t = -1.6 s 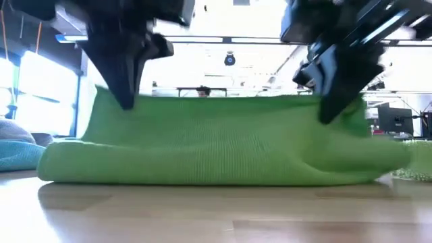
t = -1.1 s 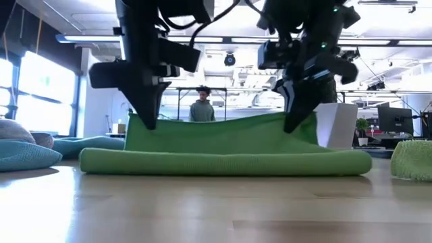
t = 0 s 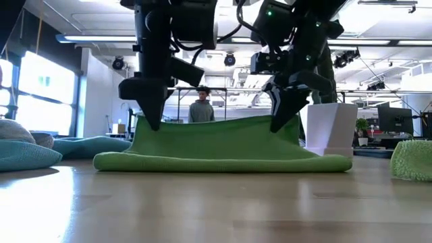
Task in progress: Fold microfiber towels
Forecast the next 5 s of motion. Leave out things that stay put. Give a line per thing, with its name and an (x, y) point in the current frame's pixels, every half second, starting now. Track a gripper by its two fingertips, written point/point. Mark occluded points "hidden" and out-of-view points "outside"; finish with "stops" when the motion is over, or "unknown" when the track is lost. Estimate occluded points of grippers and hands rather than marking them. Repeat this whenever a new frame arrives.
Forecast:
green microfiber towel: (223, 148) (223, 155) (223, 159) (222, 160) (193, 160) (187, 160) (186, 161) (192, 165) (201, 170) (207, 174) (187, 173)
robot's left gripper: (154, 131)/(154, 131) (153, 131)/(150, 137) (162, 130)/(158, 132) (127, 166)/(123, 168) (119, 144)/(114, 149) (151, 133)/(149, 135) (176, 113)/(174, 112) (132, 118)/(124, 116) (127, 90)/(114, 82) (140, 93)/(99, 72) (98, 112)/(39, 96)
robot's right gripper: (272, 133)/(272, 133) (278, 135)/(274, 132) (304, 146)/(295, 144) (325, 161)/(313, 157) (303, 147)/(288, 140) (266, 141)/(260, 133) (271, 167)/(262, 159) (304, 169)/(294, 170) (360, 136)/(322, 138) (308, 171)/(281, 159) (210, 148)/(201, 143)

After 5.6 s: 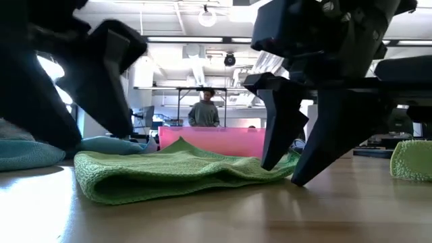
green microfiber towel: (182, 173) (181, 173) (177, 171) (186, 136) (187, 135) (188, 134) (186, 135) (172, 139) (172, 148) (172, 151) (169, 155)
robot's left gripper: (126, 141)/(78, 153) (142, 182)/(103, 208) (130, 188)/(128, 190) (172, 102)/(172, 102) (140, 101)/(139, 101) (127, 106)/(126, 106) (79, 56)/(77, 54) (85, 95)/(84, 94) (125, 121)/(125, 121) (126, 136)/(126, 136) (135, 131)/(134, 137)
robot's right gripper: (294, 186)/(267, 172) (283, 183)/(259, 169) (279, 179)/(254, 166) (228, 126)/(213, 115) (248, 175)/(235, 154) (256, 175)/(253, 170) (334, 150)/(333, 150) (256, 115)/(256, 115) (228, 134)/(228, 134) (219, 139)/(219, 139) (222, 142)/(216, 135)

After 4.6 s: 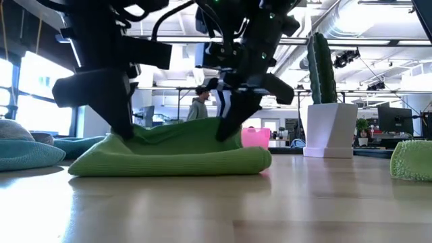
green microfiber towel: (171, 152) (169, 156) (166, 159) (166, 159) (166, 159) (166, 159) (166, 159) (170, 159) (219, 128) (234, 124) (250, 119)
robot's left gripper: (127, 138)/(127, 138) (136, 129)/(134, 137) (108, 108)/(105, 116) (84, 87)/(86, 85) (107, 129)/(118, 118) (108, 168)/(127, 156) (119, 167)/(134, 157) (140, 154)/(140, 153) (201, 100)/(201, 100) (239, 96)/(239, 96) (238, 96)/(239, 96)
robot's right gripper: (220, 142)/(219, 141) (225, 140)/(218, 132) (257, 142)/(247, 140) (289, 124)/(278, 122) (267, 126)/(259, 125) (269, 127)/(261, 125) (269, 127)/(261, 125) (276, 129)/(268, 127) (294, 117)/(289, 113) (298, 103)/(295, 100) (303, 105)/(299, 102)

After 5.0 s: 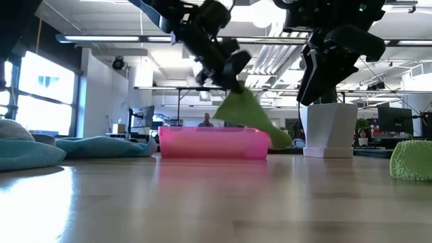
green microfiber towel: (250, 119) (225, 125) (204, 136) (202, 142) (202, 144) (202, 145) (202, 145) (202, 145) hidden hidden hidden
light green microfiber towel: (417, 161) (417, 161) (417, 161) (417, 161) (417, 161) (417, 161) (416, 161) (400, 161) (324, 162) (248, 164) (248, 165)
robot's left gripper: (238, 96)/(239, 96) (205, 114)/(205, 114) (187, 121)/(187, 121) (177, 123)/(180, 125) (184, 111)/(188, 114) (191, 98)/(188, 93) (132, 65)/(112, 55) (87, 36)/(57, 17) (79, 33)/(48, 11) (82, 34)/(53, 13) (109, 47)/(88, 38)
robot's right gripper: (303, 105)/(299, 102) (303, 105)/(299, 102) (304, 106)/(299, 102) (304, 106)/(300, 103) (364, 108)/(357, 109) outside outside outside (271, 124)/(271, 124) (240, 90)/(237, 104) (343, 85)/(303, 106)

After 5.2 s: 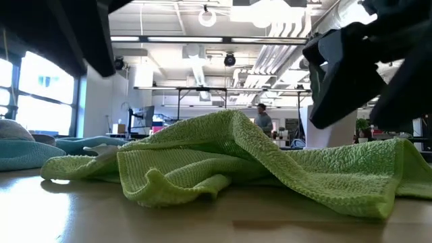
light green microfiber towel: (248, 165) (248, 165) (247, 165) (248, 161) (273, 125) (272, 125) (273, 117) (271, 111) (270, 110) (269, 111) (251, 88)
robot's left gripper: (107, 77)/(81, 78) (87, 93)/(56, 97) (71, 91)/(32, 94) (98, 83)/(76, 85) outside outside (210, 34)/(220, 33) (161, 65)/(165, 67) (116, 120)/(116, 128) (113, 93)/(113, 94) outside
robot's right gripper: (368, 124)/(314, 125) (396, 200)/(318, 175) (338, 235)/(304, 210) (334, 134)/(334, 135) outside outside outside outside outside outside outside

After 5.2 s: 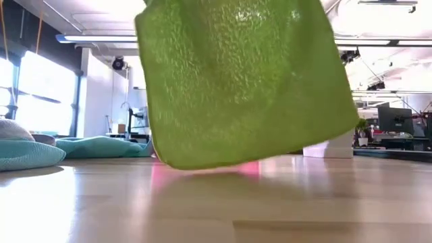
light green microfiber towel: (242, 76) (228, 85) (216, 98) (206, 113) (227, 148) (229, 157) (229, 156) (229, 155) (229, 155) (230, 153) (233, 150)
robot's left gripper: outside (176, 13)/(176, 13) (138, 50)/(138, 50) (70, 58)/(70, 58) (133, 115)/(133, 115) (151, 126)/(151, 126) (151, 125)/(151, 125) (146, 120)/(146, 120) (145, 118)/(145, 118) (144, 117)/(144, 117) (160, 113)/(160, 113)
robot's right gripper: outside (268, 8)/(268, 8) (362, 60)/(362, 60) outside (381, 141)/(381, 141) (345, 147)/(339, 145) (338, 156)/(332, 152) (324, 163)/(319, 160) (330, 168)/(322, 165) (351, 173)/(339, 171) (362, 168)/(361, 168)

